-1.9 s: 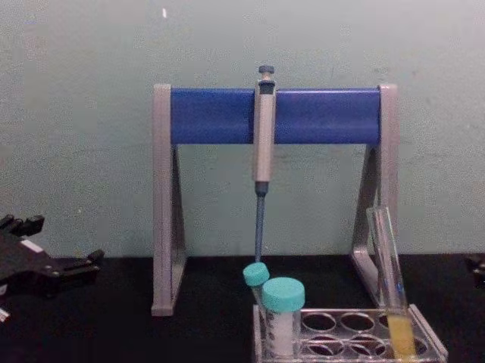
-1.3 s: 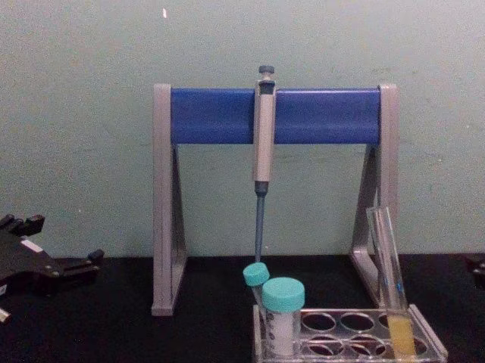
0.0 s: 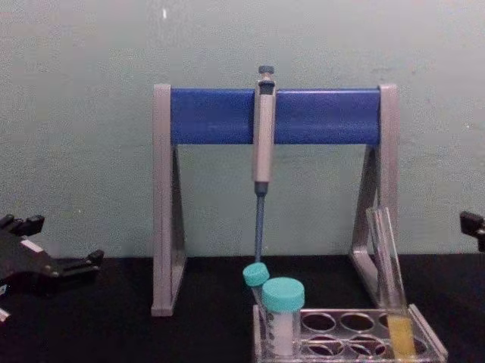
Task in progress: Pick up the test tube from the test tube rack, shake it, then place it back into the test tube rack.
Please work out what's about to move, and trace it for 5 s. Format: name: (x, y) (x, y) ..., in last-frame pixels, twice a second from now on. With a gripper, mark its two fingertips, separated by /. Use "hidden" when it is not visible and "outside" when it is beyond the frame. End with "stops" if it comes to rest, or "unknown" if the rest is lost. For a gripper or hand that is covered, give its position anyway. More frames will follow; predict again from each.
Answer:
robot's right gripper: (467, 219)/outside (424, 236)/(467, 188) (383, 257)/(420, 212) (369, 254)/(405, 218) (362, 263)/(397, 230) (359, 269)/(392, 236) (358, 268)/(391, 236) (358, 268)/(391, 236) (361, 262)/(385, 239) (371, 255)/(380, 246) (372, 254)/(380, 247)

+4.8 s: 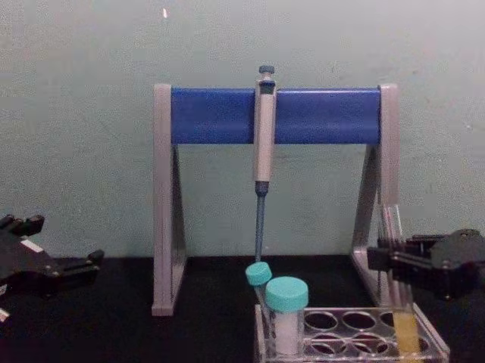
glass test tube with yellow liquid: (401, 296) (402, 296) (404, 268) (408, 225) (410, 179) (397, 164) (387, 159) (436, 188) (431, 176) (410, 158) (398, 163)
robot's right gripper: (372, 254)/(380, 246) (372, 255)/(380, 247) (372, 236)/(380, 229) (384, 169)/(393, 163) (391, 124)/(401, 119) (377, 112)/(387, 108) (360, 98)/(368, 93) (403, 135)/(409, 129) (434, 123)/(444, 118) (385, 103)/(394, 99) (369, 101)/(375, 99)

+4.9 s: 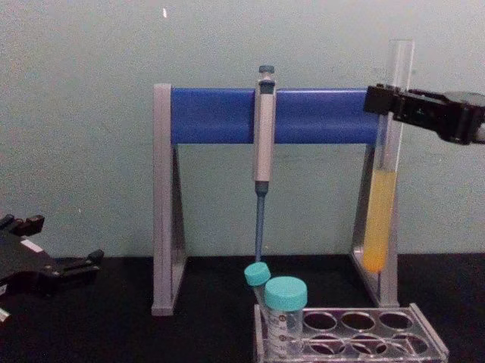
glass test tube with yellow liquid: (387, 156) (443, 194) (440, 182) (400, 177) (393, 173) (418, 173) (422, 172) (416, 181) (418, 199) (420, 225) (419, 245)
robot's right gripper: (368, 96)/(375, 94) (413, 133)/(418, 128) (420, 127)/(428, 122) (373, 120)/(380, 117) (371, 128)/(375, 124) (420, 145)/(427, 139) (400, 113)/(407, 109) (393, 117)/(399, 114) (397, 137)/(402, 133) (398, 167)/(404, 163) (397, 187)/(403, 182)

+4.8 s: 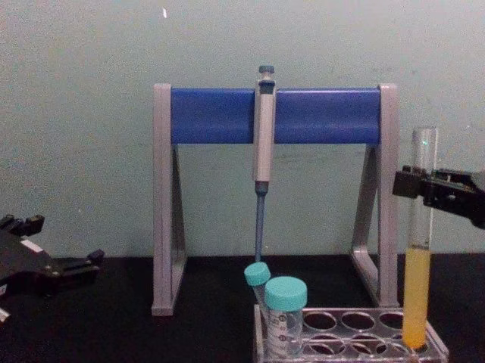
glass test tube with yellow liquid: (420, 237) (418, 256) (415, 271) (411, 281) (410, 290) (410, 298) (410, 299) (406, 298) (396, 297) stops
robot's right gripper: (397, 179)/(403, 174) (395, 198)/(401, 192) (390, 217)/(396, 210) (387, 232)/(393, 225) (384, 244)/(390, 237) (384, 255)/(389, 247) (385, 256)/(391, 249) (385, 256)/(391, 249) (378, 262)/(392, 246) (375, 269)/(398, 239) (391, 209)/(418, 184)

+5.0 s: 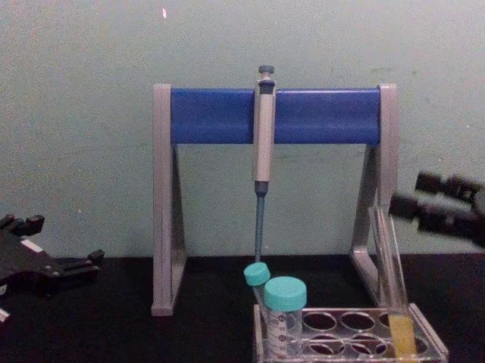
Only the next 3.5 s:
robot's right gripper: (391, 209)/(418, 184) (451, 163)/outside (446, 249)/outside (446, 260)/outside stops

